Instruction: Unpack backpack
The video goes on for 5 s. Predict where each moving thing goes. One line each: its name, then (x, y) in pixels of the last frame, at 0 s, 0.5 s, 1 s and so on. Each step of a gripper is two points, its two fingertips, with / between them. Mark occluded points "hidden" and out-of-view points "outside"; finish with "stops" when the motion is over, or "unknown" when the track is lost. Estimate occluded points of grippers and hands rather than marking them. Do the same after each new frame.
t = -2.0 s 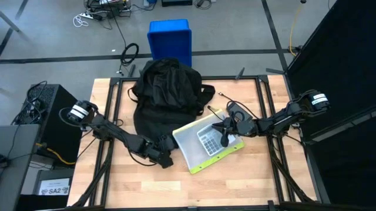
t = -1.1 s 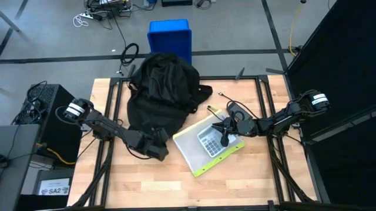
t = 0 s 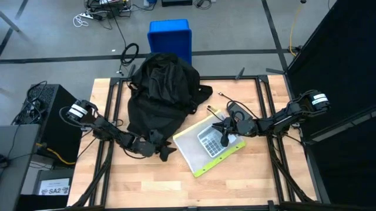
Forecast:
black backpack: (163, 94) (164, 92) (166, 90) (167, 89) (168, 88) (169, 87) (169, 87) (169, 87) (168, 89) stops
clear zipper pouch with yellow trim: (209, 142) (209, 142) (210, 143) (203, 144) (195, 144) (188, 143) (181, 140) (180, 139) (179, 138) (176, 130) (182, 109)
robot's left gripper: (172, 144)/(176, 149) (172, 137)/(177, 140) (181, 138)/(186, 142) (189, 144)/(190, 145) (184, 146)/(184, 146) (173, 128)/(173, 128) (169, 122)/(169, 122) (171, 121)/(171, 121) (171, 121)/(171, 121) (165, 118)/(165, 118) (161, 98)/(161, 98)
robot's right gripper: (212, 125)/(212, 125) (212, 125)/(212, 124) (212, 125)/(212, 124) (212, 125)/(212, 124) (210, 126)/(210, 124) (206, 126)/(206, 124) (202, 111)/(203, 106) (201, 113)/(201, 109) (192, 121)/(190, 117) (193, 114)/(192, 114) (200, 99)/(200, 99)

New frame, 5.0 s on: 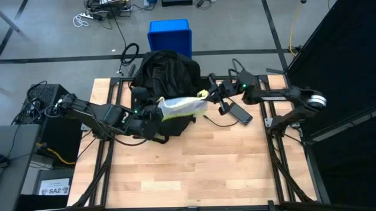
clear zipper pouch with yellow trim: (183, 107) (185, 115) (184, 128) (182, 141) (181, 149) stops
robot's left gripper: (161, 97)/(161, 97) (168, 109)/(168, 109) (178, 153)/(178, 153) (174, 165)/(175, 169) (192, 167)/(194, 176) (198, 160)/(199, 168) (200, 162)/(200, 163) (195, 162)/(195, 162) (193, 162)/(193, 162) (196, 160)/(196, 164) (201, 160)/(201, 165)
robot's right gripper: (200, 98)/(200, 98) (202, 111)/(202, 111) (204, 150)/(204, 150) (203, 166)/(202, 164) (200, 165)/(199, 164) stops

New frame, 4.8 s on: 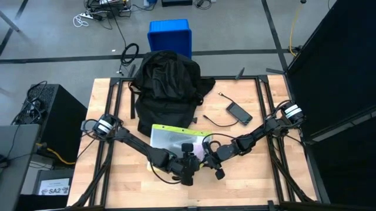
robot's left gripper: (199, 159)/(199, 165) (202, 161)/(202, 161) (194, 153)/(194, 153) (192, 158)/(192, 158) (191, 159)/(191, 159) (192, 159)/(192, 159) (192, 159)/(192, 159) (192, 159)/(192, 159) (184, 169)/(184, 169) (180, 170)/(180, 170) (189, 158)/(190, 161)
robot's right gripper: (198, 166)/(198, 166) (199, 164)/(199, 164) (199, 165)/(199, 165) (199, 167)/(198, 166) (201, 167)/(200, 166) (202, 168)/(200, 162) (200, 173)/(198, 168) (200, 171)/(199, 167) (199, 168)/(199, 168) stops

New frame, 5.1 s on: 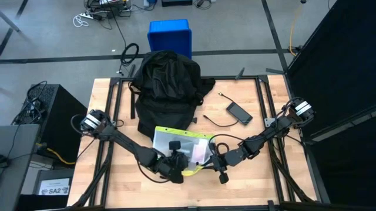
clear zipper pouch with yellow trim: (183, 151) (183, 151) (184, 151) (184, 151) (184, 150) (184, 150) (184, 150) (184, 150) (184, 150) (180, 152) (175, 152)
robot's left gripper: (189, 158)/(189, 160) (183, 155)/(183, 158) (195, 164)/(195, 171) (196, 160)/(198, 168) (196, 159)/(198, 169) (198, 158)/(199, 169) (199, 163)/(199, 171) (198, 168)/(197, 171) (196, 174)/(196, 174) (186, 179)/(186, 179) (174, 178)/(174, 178)

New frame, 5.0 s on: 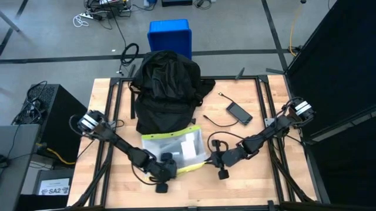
clear zipper pouch with yellow trim: (175, 152) (179, 150) (180, 148) (180, 148) (180, 148) (180, 148) (180, 148) (180, 148) (181, 148) (184, 148) (192, 149)
robot's left gripper: (174, 178)/(174, 178) (148, 170)/(148, 170) (133, 171)/(133, 172) (150, 167)/(151, 174) (169, 165)/(169, 175) (169, 166)/(168, 175) (165, 159)/(164, 167) (163, 159)/(162, 167) (163, 158)/(163, 163) (168, 158)/(168, 158) (177, 155)/(177, 155)
robot's right gripper: (205, 163)/(205, 163) (211, 163)/(211, 163) (211, 163)/(211, 163) (210, 162)/(210, 162) (209, 162)/(209, 162) (208, 163)/(208, 163) (208, 163)/(208, 163) (208, 163)/(208, 163) (208, 163)/(208, 163) (205, 165)/(205, 163) (202, 174)/(201, 171)

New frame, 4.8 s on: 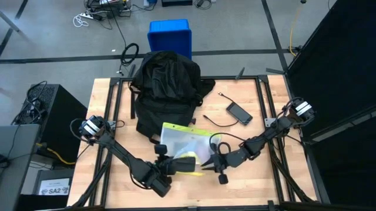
clear zipper pouch with yellow trim: (189, 150) (196, 148) (202, 146) (203, 147) (206, 148) (207, 148) (207, 146) (203, 146) (200, 146) stops
robot's left gripper: (174, 157)/(174, 157) (181, 152)/(181, 152) (185, 149)/(185, 149) (186, 150)/(186, 150) (195, 157)/(195, 157) (198, 161)/(198, 161) (198, 161)/(198, 161) (198, 159)/(198, 159) (196, 153)/(196, 153) stops
robot's right gripper: (202, 169)/(201, 168) (202, 177)/(200, 172) (196, 180)/(195, 175) (205, 172)/(204, 168) (222, 155)/(223, 153) (219, 156)/(222, 150) (220, 152)/(228, 142) (212, 158)/(217, 148) (209, 160)/(213, 150) (213, 149)/(217, 142) (214, 150)/(218, 141)

